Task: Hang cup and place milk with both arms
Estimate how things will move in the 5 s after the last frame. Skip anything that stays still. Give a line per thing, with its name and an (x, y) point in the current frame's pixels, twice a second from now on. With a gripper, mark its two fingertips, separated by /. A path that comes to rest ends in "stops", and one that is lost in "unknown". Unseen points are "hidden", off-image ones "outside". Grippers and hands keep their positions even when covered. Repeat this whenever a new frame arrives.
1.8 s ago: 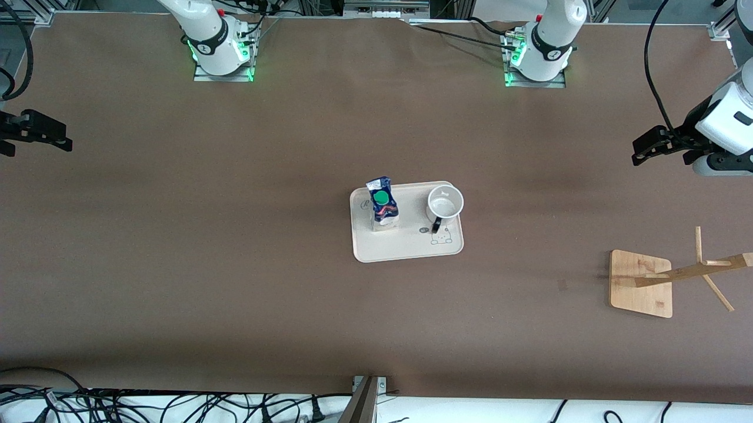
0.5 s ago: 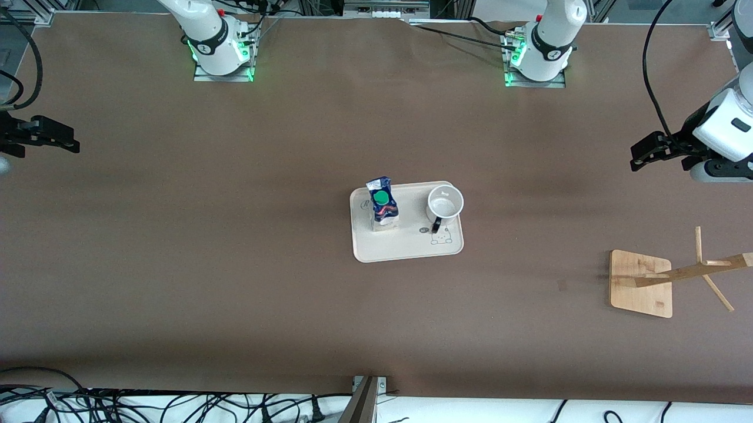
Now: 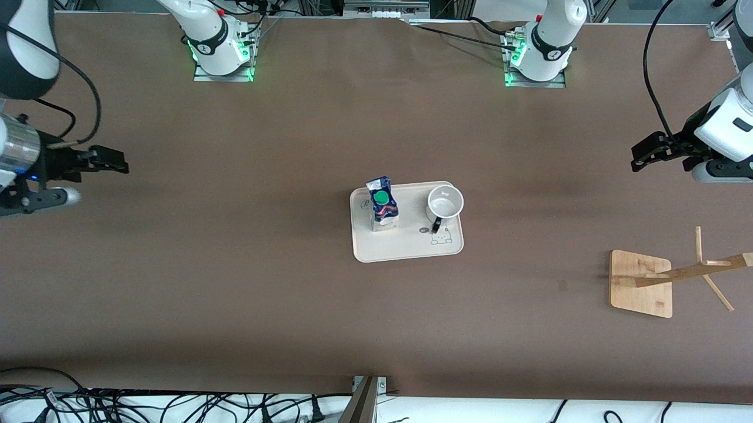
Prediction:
robot's right gripper: (81, 177)/(125, 169) (159, 193)/(198, 185) (223, 200)/(262, 196) (283, 193)/(321, 188) (341, 199)/(376, 188) (354, 210)/(389, 199) (364, 206)/(398, 194) (365, 207)/(398, 195) (365, 206)/(398, 194) (372, 205)/(391, 199) (371, 207)/(389, 201)

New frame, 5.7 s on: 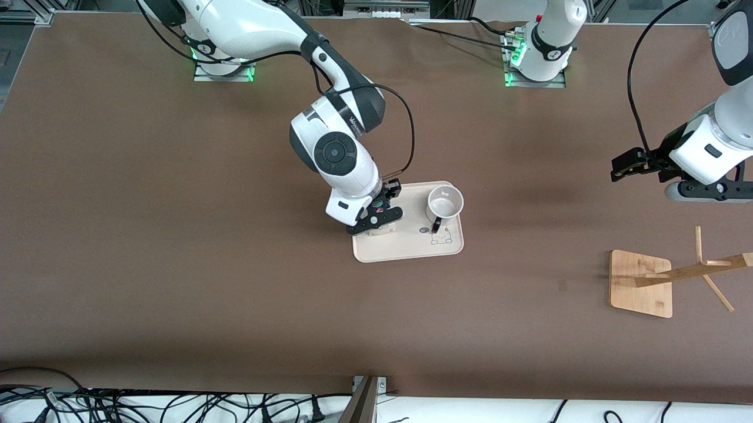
blue and white milk carton: (380, 208) (379, 207) (342, 207) (248, 204) (184, 204) (171, 204) (171, 204) (171, 203) (168, 205) stops
white smiley cup: (445, 206) (445, 206) (445, 206) (445, 206) (445, 206) (445, 206) (445, 206) (445, 206) (447, 211) (489, 220) (564, 227)
robot's left gripper: (614, 177)/(658, 177) (601, 172)/(644, 175) (574, 173)/(614, 178) (517, 168)/(555, 176) (448, 176)/(482, 186) (415, 174)/(445, 187) (415, 183)/(443, 197) (419, 188)/(438, 197) (430, 196)/(433, 198) (470, 201)/(472, 202) (557, 214)/(560, 214)
robot's right gripper: (370, 207)/(386, 201) (369, 201)/(384, 196) (332, 193)/(350, 188) (227, 191)/(247, 189) (154, 198)/(175, 195) (137, 195)/(157, 192) (142, 198)/(160, 195) (153, 196)/(170, 194) (144, 195)/(161, 192) (135, 195)/(166, 190) (117, 194)/(151, 189)

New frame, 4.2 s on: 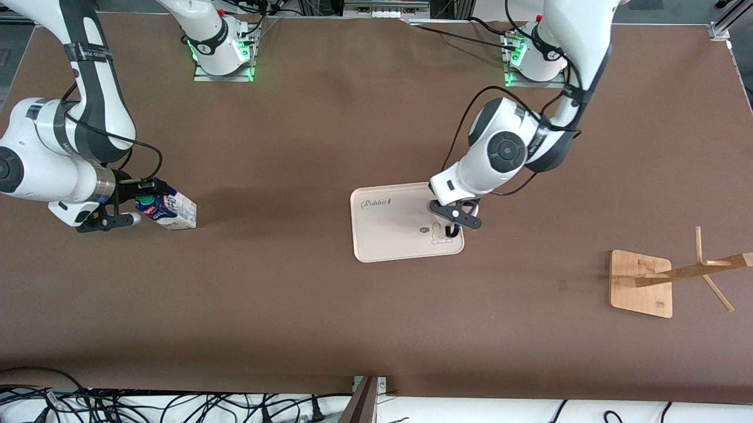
white smiley cup: (448, 214) (527, 226) (597, 226) (629, 227) (660, 228) (684, 230) (684, 235) (691, 240) (695, 249) (690, 268) (692, 277)
robot's left gripper: (442, 199)/(444, 199) (516, 210)/(518, 211) (586, 212)/(589, 212) (641, 214)/(644, 215) (670, 211)/(674, 211) (671, 214)/(674, 214) (668, 217)/(672, 217) (673, 224)/(676, 224) (690, 222)/(694, 223) (691, 217)/(713, 224) (676, 200)/(724, 217)
robot's right gripper: (142, 195)/(164, 192) (130, 195)/(163, 191) (94, 192)/(132, 186) (55, 197)/(100, 192) (35, 183)/(83, 178) (11, 158)/(62, 154) (30, 160)/(80, 153) (37, 154)/(88, 149) (31, 152)/(87, 148) (33, 142)/(85, 139) (34, 142)/(84, 139)

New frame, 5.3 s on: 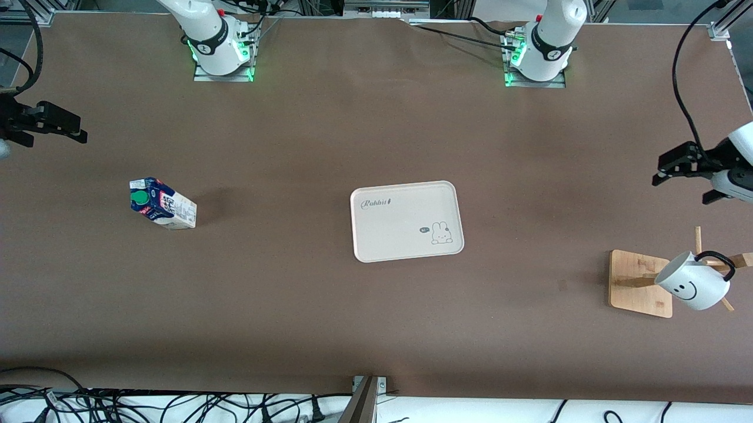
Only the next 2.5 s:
white smiley cup: (694, 281) (690, 268) (689, 265) (689, 262) (689, 265) (689, 272)
robot's left gripper: (655, 182)/(702, 199) (623, 158)/(667, 174) (633, 146)/(679, 162) (631, 142)/(677, 149) (637, 144)/(682, 147) (646, 152)/(695, 155)

